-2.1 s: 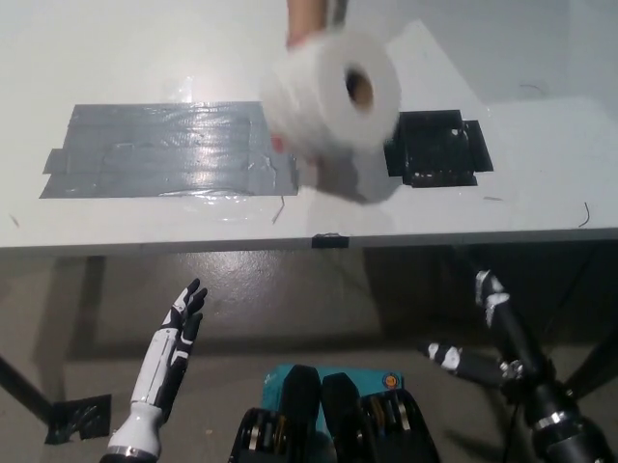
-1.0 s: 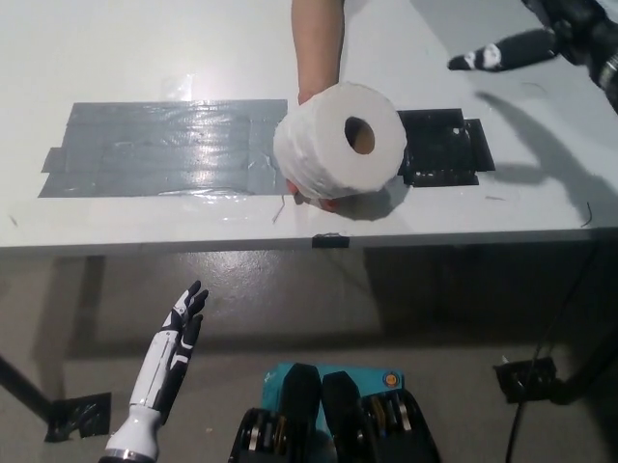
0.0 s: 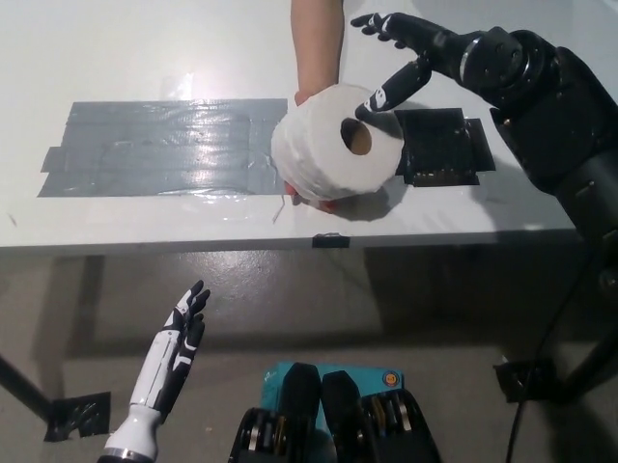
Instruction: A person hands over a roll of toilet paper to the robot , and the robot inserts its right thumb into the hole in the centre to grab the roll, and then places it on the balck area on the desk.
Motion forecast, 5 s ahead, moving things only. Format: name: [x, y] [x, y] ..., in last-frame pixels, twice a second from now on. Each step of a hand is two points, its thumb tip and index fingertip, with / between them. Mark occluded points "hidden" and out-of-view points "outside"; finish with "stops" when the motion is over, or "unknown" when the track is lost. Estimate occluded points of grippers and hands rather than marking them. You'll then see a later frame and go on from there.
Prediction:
white toilet paper roll: [337, 143] [343, 132] [348, 133] [347, 134] [348, 134] [347, 134] [344, 137] [342, 141] [342, 141] [350, 133] [380, 105]
left robot hand: [202, 322]/[201, 282] [203, 322]/[201, 282] [204, 322]/[202, 281] [203, 321]/[201, 280] [202, 319]/[200, 278] [201, 318]/[200, 277] [201, 316]/[200, 275] [200, 313]/[199, 272] [200, 309]/[200, 268] [202, 295]/[202, 253] [204, 287]/[204, 245]
right robot hand: [357, 113]/[351, 23] [374, 126]/[353, 31] [367, 116]/[351, 22] [364, 115]/[354, 23] [370, 115]/[357, 23] [362, 118]/[349, 23] [356, 130]/[344, 42] [356, 142]/[340, 62] [353, 136]/[337, 72] [362, 131]/[353, 84] [396, 115]/[399, 79]
human hand: [299, 109]/[290, 192] [298, 104]/[299, 190] [302, 106]/[305, 190] [301, 106]/[304, 191] [301, 106]/[305, 192] [301, 106]/[305, 193] [300, 108]/[304, 195] [300, 110]/[301, 197] [300, 111]/[303, 199] [298, 100]/[303, 194] [289, 65]/[295, 180]

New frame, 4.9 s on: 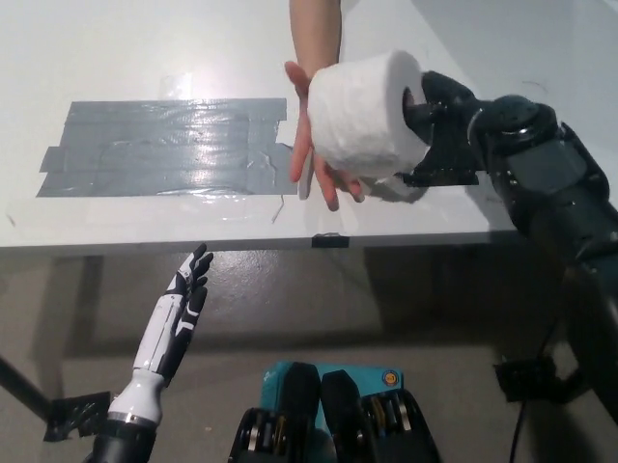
white toilet paper roll: [369, 114] [423, 72] [471, 67] [501, 103] [485, 134] [468, 142] [467, 142] [467, 142] [467, 142] [470, 143] [459, 143]
left robot hand: [204, 287]/[204, 245] [204, 287]/[204, 246] [204, 289]/[204, 247] [206, 291]/[204, 248] [207, 291]/[205, 249] [207, 291]/[205, 249] [208, 286]/[206, 243] [210, 276]/[208, 235] [214, 256]/[212, 216] [213, 243]/[213, 203] [212, 240]/[213, 198]
right robot hand: [386, 120]/[388, 82] [434, 95]/[443, 66] [488, 87]/[497, 64] [524, 107]/[534, 84] [509, 114]/[516, 88] [473, 100]/[476, 68] [455, 46]/[480, 24] [444, 7]/[484, 0] [427, 38]/[471, 0] [398, 147]/[436, 0] [440, 268]/[489, 138]

